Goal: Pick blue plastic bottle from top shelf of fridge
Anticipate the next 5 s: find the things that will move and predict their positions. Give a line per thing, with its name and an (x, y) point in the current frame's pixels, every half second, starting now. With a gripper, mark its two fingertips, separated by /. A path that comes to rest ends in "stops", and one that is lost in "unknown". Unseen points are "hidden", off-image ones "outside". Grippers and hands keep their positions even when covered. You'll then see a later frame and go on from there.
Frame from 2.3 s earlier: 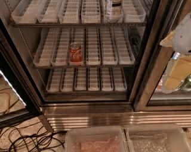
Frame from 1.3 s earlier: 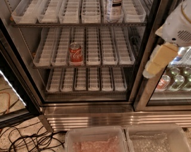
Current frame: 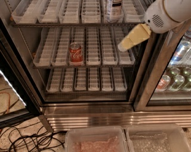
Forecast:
robot gripper: (120, 48)/(138, 26) (116, 36)/(135, 17) (114, 32)/(132, 15) (107, 27)/(128, 12) (102, 15)/(123, 1) (105, 4)/(125, 0) (104, 0)/(124, 0) (99, 0)/(121, 0) (96, 0)/(118, 0) (103, 0)/(117, 0) (107, 0)/(117, 0)

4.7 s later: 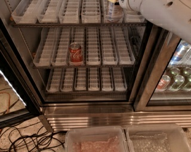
plastic bottle with blue and white label: (115, 4) (115, 4) (115, 3) (116, 3) (116, 2) (116, 0) (116, 0) (124, 0) (128, 0) (127, 0) (126, 4)
robot gripper: (105, 0)/(117, 0) (107, 0)/(117, 0) (107, 0)/(117, 0) (107, 0)/(118, 0) (107, 0)/(118, 0) (107, 0)/(118, 0) (108, 0)/(118, 0) (115, 0)/(126, 0) (118, 0)/(129, 0) (117, 0)/(129, 0) (115, 1)/(127, 0)

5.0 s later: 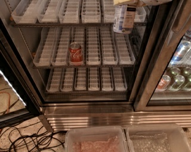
plastic bottle with blue and white label: (126, 4) (125, 10) (123, 18) (123, 21) (122, 24) (121, 27) (119, 31) (116, 33) (115, 34) (107, 49) (98, 63)
robot gripper: (115, 1)/(127, 0) (114, 7)/(127, 3) (112, 15)/(125, 9) (111, 19)/(124, 12) (110, 22)/(123, 15) (110, 25)/(123, 18) (107, 28)/(120, 22) (105, 30)/(118, 24) (104, 31)/(117, 25) (95, 46)/(108, 39) (86, 61)/(100, 53)

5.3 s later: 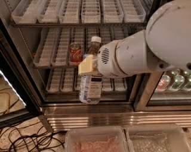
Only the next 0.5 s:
plastic bottle with blue and white label: (92, 72) (79, 93)
robot gripper: (80, 71)/(94, 63) (66, 90)/(81, 82)

